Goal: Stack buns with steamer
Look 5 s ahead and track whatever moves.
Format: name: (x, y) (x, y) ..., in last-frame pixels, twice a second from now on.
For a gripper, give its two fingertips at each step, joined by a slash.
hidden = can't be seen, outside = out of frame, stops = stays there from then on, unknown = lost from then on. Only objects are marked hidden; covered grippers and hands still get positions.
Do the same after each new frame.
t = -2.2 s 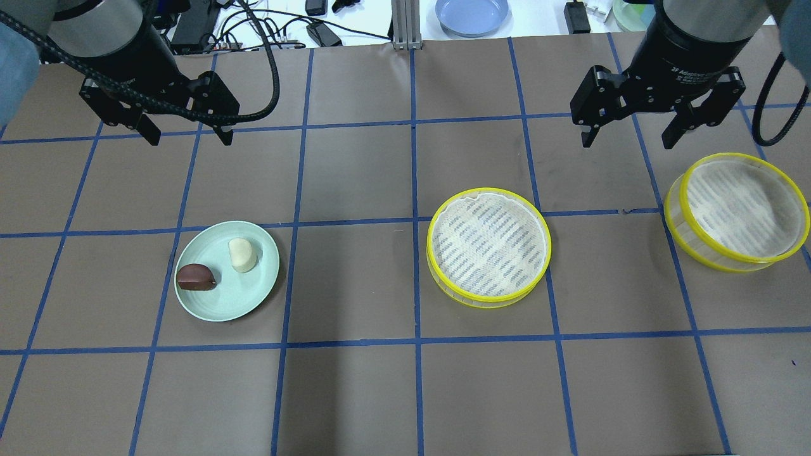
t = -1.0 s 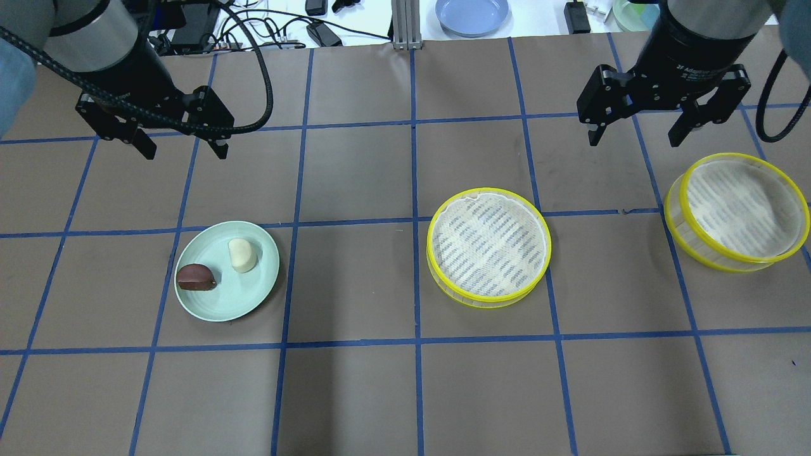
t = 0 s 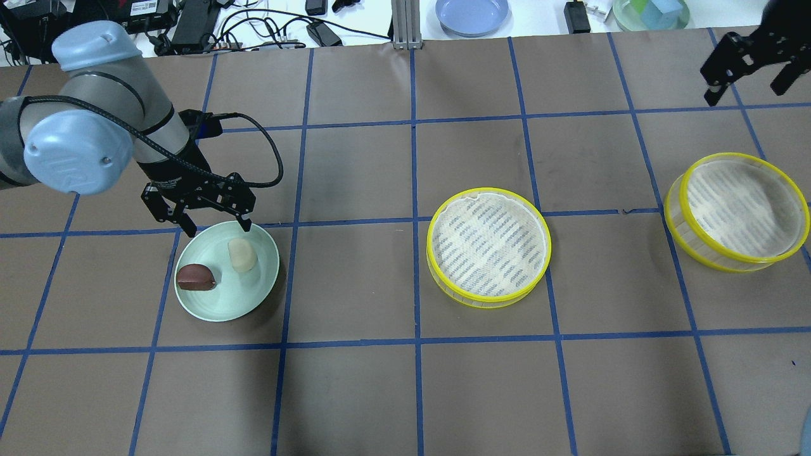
white bun: (242, 255) (242, 255) (242, 255) (243, 253) (258, 235) (311, 206) (408, 228) (454, 249) (456, 264) stops
yellow-rimmed steamer tray: (738, 212) (738, 212) (738, 212) (736, 210) (737, 203) (729, 188) (671, 178) (620, 179) (579, 186) (536, 202) (507, 218)
robot's left gripper: (196, 233)/(246, 227) (215, 244)/(261, 238) (221, 252)/(263, 247) (236, 259)/(254, 257) (242, 234)/(246, 233) (317, 196)/(319, 195) (433, 211)/(436, 210) (455, 248)/(460, 247) (439, 238)/(472, 229) (335, 194)/(385, 190) (227, 190)/(278, 191)
robot's right gripper: (710, 101)/(772, 92) (763, 142)/outside (763, 181)/(799, 164) (772, 182)/(786, 175) (785, 169)/(788, 168) (794, 160)/(798, 158) (749, 156)/(753, 155) (683, 167)/(688, 166) (659, 175)/(663, 175) (599, 195)/(604, 195) (561, 214)/(565, 214)

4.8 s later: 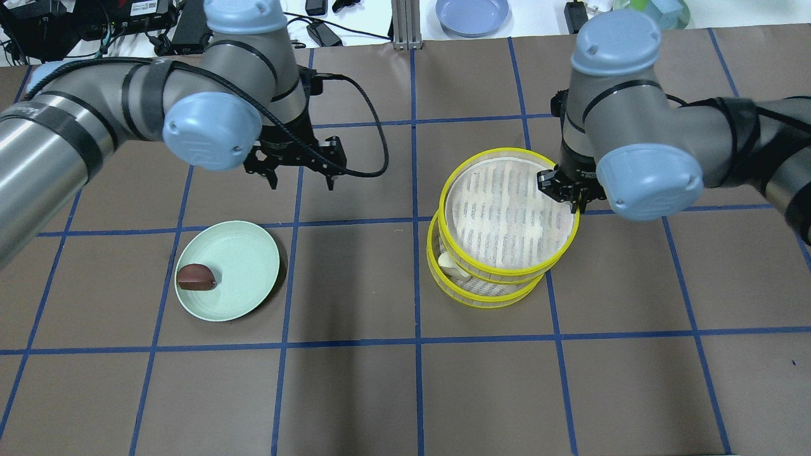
brown bun: (195, 276) (195, 276) (195, 276) (195, 276) (195, 276) (196, 269) (213, 232) (279, 195) (390, 192) (466, 214) (466, 224)
yellow-rimmed steamer tray: (509, 215) (504, 221) (499, 227) (494, 232) stops
robot's left gripper: (277, 186)/(328, 187) (192, 217)/(240, 218) (175, 255)/(219, 258) (179, 264)/(221, 268) (183, 267)/(216, 272) (196, 263)/(204, 264) (208, 226)/(214, 226) (278, 186)/(282, 185) (391, 179)/(395, 177) (460, 206)/(465, 203) (443, 214)/(468, 202)
robot's right gripper: (574, 209)/(578, 209) (558, 219)/(562, 218) (558, 223)/(562, 223) (556, 226)/(560, 225) (554, 223)/(571, 221) (534, 159)/(595, 156) (544, 112)/(620, 109) (549, 122)/(625, 114) (552, 125)/(627, 116) (547, 121)/(621, 113) (546, 118)/(620, 111)

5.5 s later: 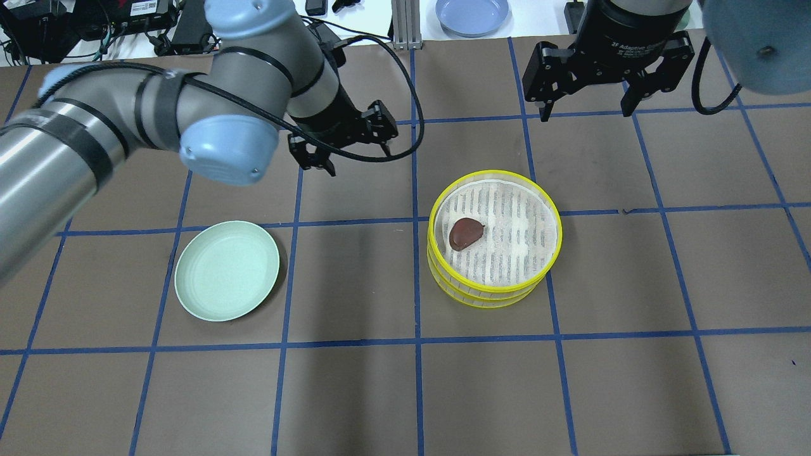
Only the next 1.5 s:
robot's left gripper: (338, 172)/(387, 153) (197, 138)/(259, 128) (159, 148)/(226, 141) (151, 154)/(220, 147)
robot's right gripper: (546, 115)/(621, 111) (551, 99)/(626, 99) stops

